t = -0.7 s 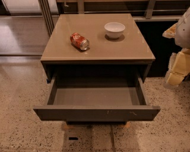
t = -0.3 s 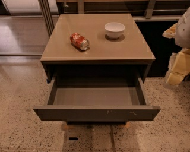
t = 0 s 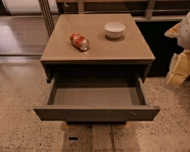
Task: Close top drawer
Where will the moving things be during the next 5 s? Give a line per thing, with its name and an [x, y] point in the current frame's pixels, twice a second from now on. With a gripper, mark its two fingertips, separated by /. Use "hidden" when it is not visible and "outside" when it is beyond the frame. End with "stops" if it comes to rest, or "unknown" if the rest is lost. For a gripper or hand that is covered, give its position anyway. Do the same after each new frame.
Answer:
grey drawer: [97, 97] [97, 97] [97, 97] [97, 97] [97, 97] [97, 97] [97, 97] [97, 97] [97, 97] [97, 97] [97, 93]
robot gripper with yellow fingers: [165, 34]/[168, 88] [165, 53]/[159, 107] [159, 69]/[152, 112] [151, 84]/[146, 108] [143, 99]/[140, 105] [142, 101]/[142, 104] [140, 107]/[139, 109] [136, 113]/[136, 115] [134, 114]/[133, 116] [133, 113]/[133, 115] [134, 107]/[133, 109]

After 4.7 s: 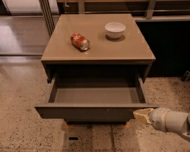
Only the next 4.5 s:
grey drawer: [97, 96] [97, 91] [97, 87] [97, 82] [97, 79] [97, 76] stops
robot gripper with yellow fingers: [134, 111]/[133, 113] [133, 106]/[133, 108] [133, 100]/[133, 102] [132, 94]/[132, 96] [130, 90]/[130, 92] [128, 85]/[128, 87] [126, 85]/[126, 86] [127, 90]/[128, 92] [132, 105]/[133, 107] [132, 106]/[133, 109]

